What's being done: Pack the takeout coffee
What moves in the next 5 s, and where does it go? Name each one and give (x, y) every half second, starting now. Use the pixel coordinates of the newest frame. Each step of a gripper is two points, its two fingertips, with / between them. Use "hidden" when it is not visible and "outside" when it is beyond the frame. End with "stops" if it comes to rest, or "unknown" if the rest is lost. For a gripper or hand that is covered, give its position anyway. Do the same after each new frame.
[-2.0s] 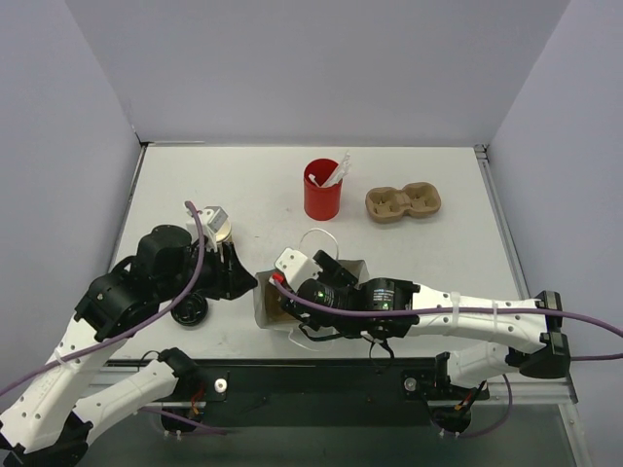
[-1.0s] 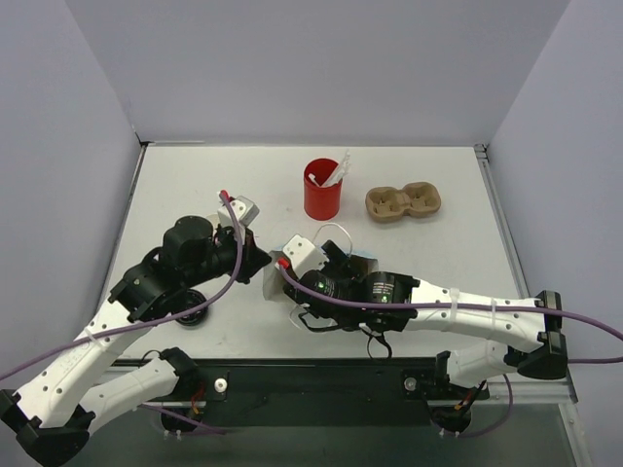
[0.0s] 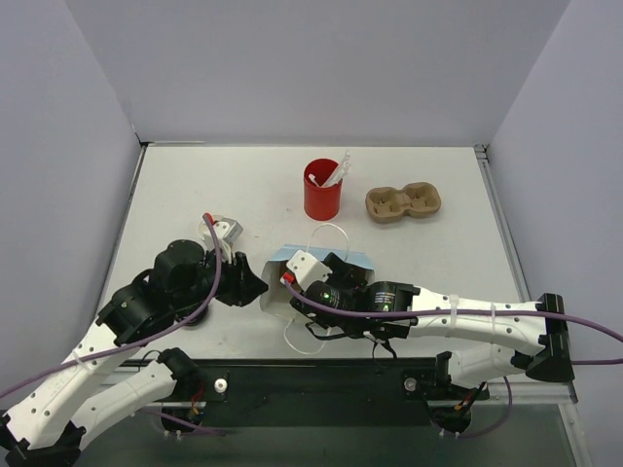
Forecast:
light blue paper bag: (317, 280) (317, 277) (317, 275) (316, 273) (315, 272) (313, 270) (311, 267) stops
robot's left gripper: (255, 281)/(268, 286) (267, 285)/(267, 285) (267, 287)/(267, 287) (267, 291)/(267, 291) (267, 292)/(267, 292) (268, 290)/(268, 290) (269, 290)/(269, 290) stops
robot's right gripper: (319, 299)/(337, 277) (323, 298)/(335, 272) (331, 288)/(337, 261) (334, 285)/(337, 258) (332, 276)/(332, 249) (330, 273)/(326, 248) (330, 267)/(324, 242) (324, 261)/(318, 237) (322, 260)/(316, 236) (324, 264)/(318, 240) (325, 263)/(321, 239)

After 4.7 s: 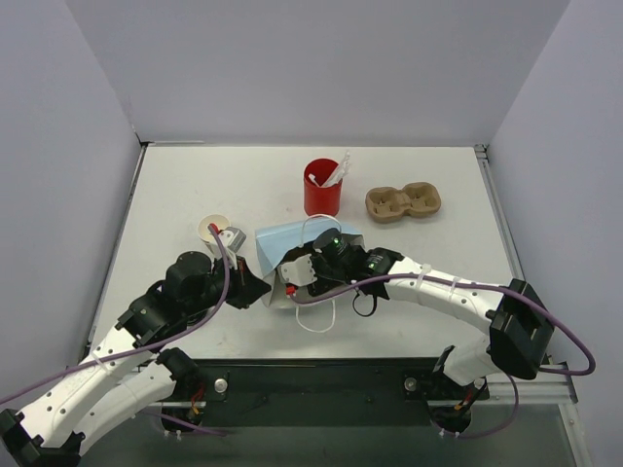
robot's left gripper: (269, 286)/(269, 286) (270, 286)/(270, 286) (270, 284)/(270, 284) (268, 280)/(268, 280) (268, 276)/(268, 276) (270, 273)/(270, 273) (271, 271)/(271, 271) (260, 258)/(270, 259) (235, 227)/(261, 230) (216, 232)/(253, 237) (213, 238)/(250, 242)
robot's right gripper: (324, 264)/(319, 240) (325, 262)/(321, 238) (325, 260)/(321, 236) (324, 262)/(321, 233) (325, 262)/(324, 228) (327, 266)/(326, 234) (316, 262)/(319, 231) (308, 244)/(321, 212) (317, 189)/(345, 169) (352, 149)/(369, 147) (336, 164)/(350, 164)

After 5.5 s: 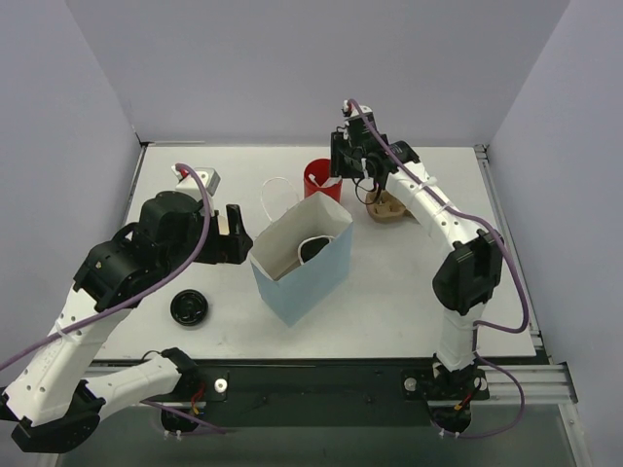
robot's right gripper: (332, 169)/(342, 169) (342, 174)/(343, 174) (344, 171)/(344, 171) (350, 164)/(350, 164) (344, 169)/(344, 169) (343, 170)/(343, 170) (339, 173)/(339, 173) (342, 166)/(342, 166) stops

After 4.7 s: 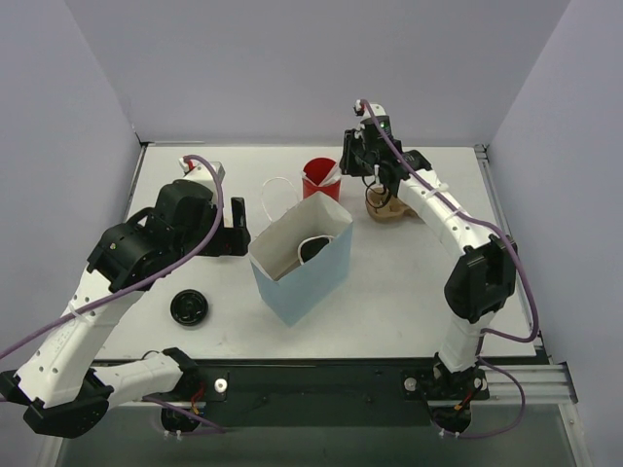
white wrapped straw: (329, 178) (329, 178) (329, 178) (329, 178) (332, 173) (335, 174) (332, 191) (314, 217) (293, 247) (280, 264) (277, 267)
robot's left gripper: (208, 235)/(247, 238) (209, 235)/(248, 237) (208, 236)/(247, 237) (208, 235)/(247, 237) (211, 236)/(249, 237) (210, 233)/(248, 238) (205, 222)/(243, 231) (200, 224)/(238, 233) (195, 229)/(232, 236) (200, 222)/(237, 229) (210, 214)/(246, 225)
robot's right gripper: (342, 163)/(347, 163) (339, 167)/(345, 167) (338, 164)/(342, 164) (338, 167)/(338, 167) (341, 158)/(341, 158) (361, 132)/(361, 132) (354, 148)/(354, 148) (288, 185)/(288, 185) (270, 228)/(271, 228) (282, 224)/(304, 217) (330, 228)/(372, 220)

